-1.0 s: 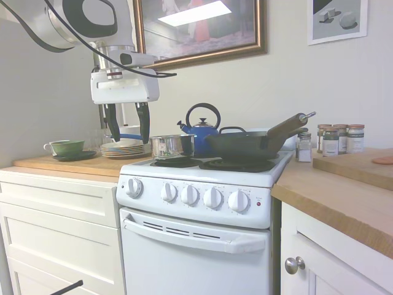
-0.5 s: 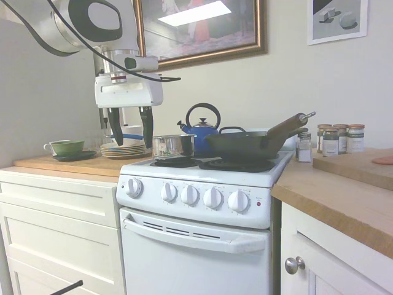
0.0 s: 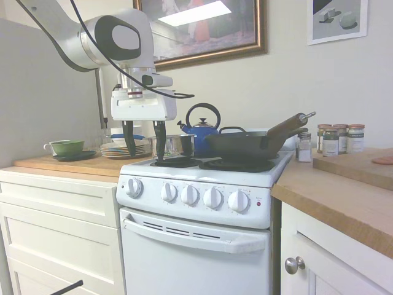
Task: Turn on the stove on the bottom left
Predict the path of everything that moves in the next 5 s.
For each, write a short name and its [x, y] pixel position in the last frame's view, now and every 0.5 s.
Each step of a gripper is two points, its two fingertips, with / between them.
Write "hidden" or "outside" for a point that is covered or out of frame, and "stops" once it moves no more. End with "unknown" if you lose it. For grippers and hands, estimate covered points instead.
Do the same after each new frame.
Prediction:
gripper: [158, 155]/[135, 153] [169, 164]/[148, 161] [168, 167]/[149, 164] [164, 169]/[154, 168] [161, 172]/[160, 172] [161, 179]/[161, 179] [160, 184]/[160, 184] [163, 185]/[163, 185] [166, 184]/[166, 184] [170, 187]/[170, 187] [167, 183]/[167, 183]

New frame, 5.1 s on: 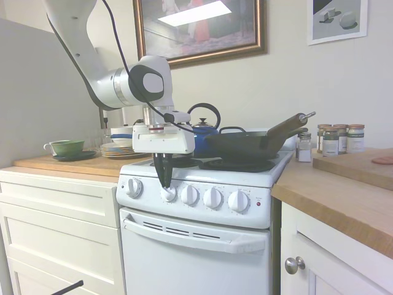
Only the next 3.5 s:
gripper: [165, 183]/[165, 183] [162, 186]/[162, 186] [162, 191]/[162, 191] [163, 194]/[163, 194] [148, 191]/[148, 191] [141, 181]/[141, 181] [136, 181]/[136, 181] [143, 177]/[137, 176]

